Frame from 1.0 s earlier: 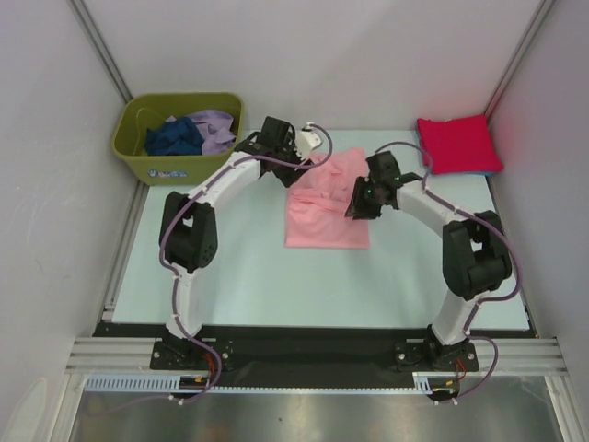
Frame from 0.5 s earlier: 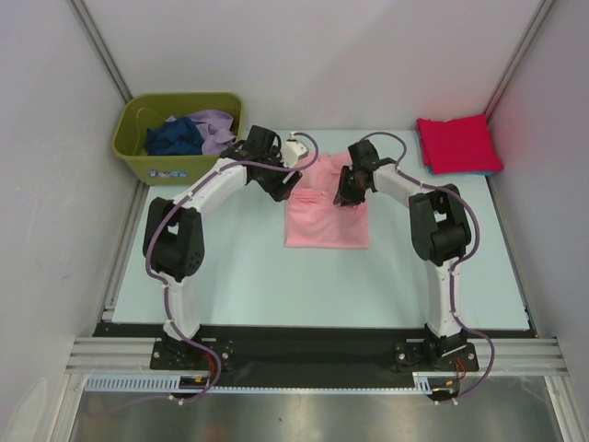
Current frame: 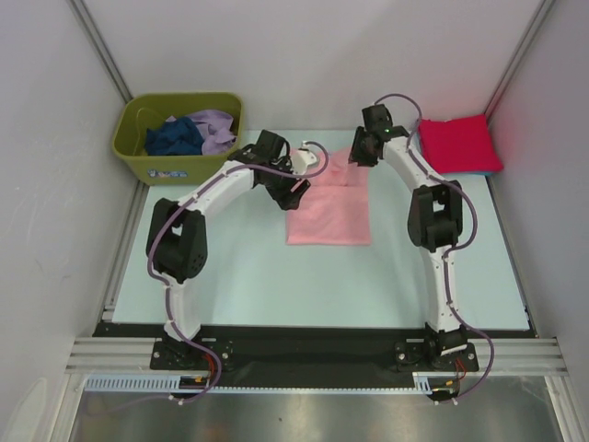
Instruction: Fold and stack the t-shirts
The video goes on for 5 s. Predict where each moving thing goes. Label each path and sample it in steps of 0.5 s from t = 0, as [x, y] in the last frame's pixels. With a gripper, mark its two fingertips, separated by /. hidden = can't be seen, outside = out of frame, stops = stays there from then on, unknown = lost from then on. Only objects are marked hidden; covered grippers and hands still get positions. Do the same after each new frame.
pink t-shirt: [329, 196] [329, 196] [328, 195] [326, 220] [321, 230] [322, 226] [322, 222] [320, 220] [319, 219] [326, 213] [391, 167]
robot's left gripper: [287, 192]/[298, 208] [297, 227]/[298, 245] [292, 240]/[292, 240] [277, 267]/[277, 267] [280, 225]/[280, 225] [282, 201]/[285, 206] [274, 194]/[283, 202] [278, 192]/[287, 199] [261, 178]/[274, 187] [250, 181]/[263, 190] [246, 173]/[262, 183]
robot's right gripper: [350, 162]/[358, 165] [362, 231]/[375, 234] [364, 240]/[364, 240] [361, 277]/[361, 277] [362, 231]/[362, 231] [357, 197]/[368, 204] [361, 192]/[370, 195] [347, 192]/[357, 197] [352, 212]/[369, 220] [359, 206]/[359, 206] [419, 148]/[419, 148]

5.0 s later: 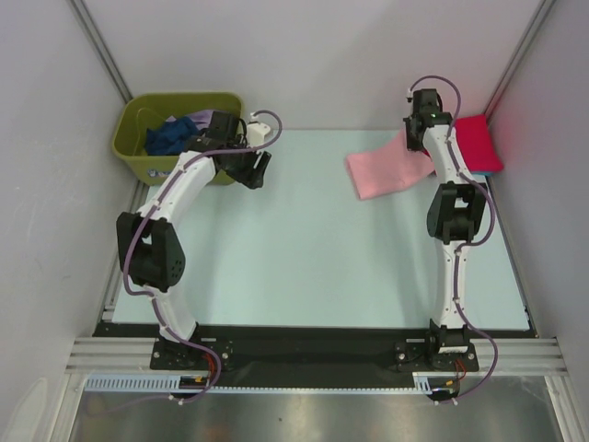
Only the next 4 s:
pink t-shirt: [390, 168] [416, 151] [434, 139] [448, 132] [455, 137] [457, 142] stops
robot's left gripper: [246, 174]/[262, 185] [241, 173]/[257, 184] [239, 173]/[255, 184] [238, 173]/[254, 185] [234, 175]/[250, 187] [237, 177]/[253, 191] [230, 179]/[246, 194] [196, 227]/[223, 247] [191, 238]/[219, 255]
robot's right gripper: [416, 149]/[416, 149] [444, 123]/[444, 123] [467, 111]/[467, 111] [482, 106]/[482, 106] [493, 118]/[493, 118] [486, 128]/[515, 124] [467, 114]/[501, 118] [403, 200]/[435, 208] [382, 221]/[411, 228]

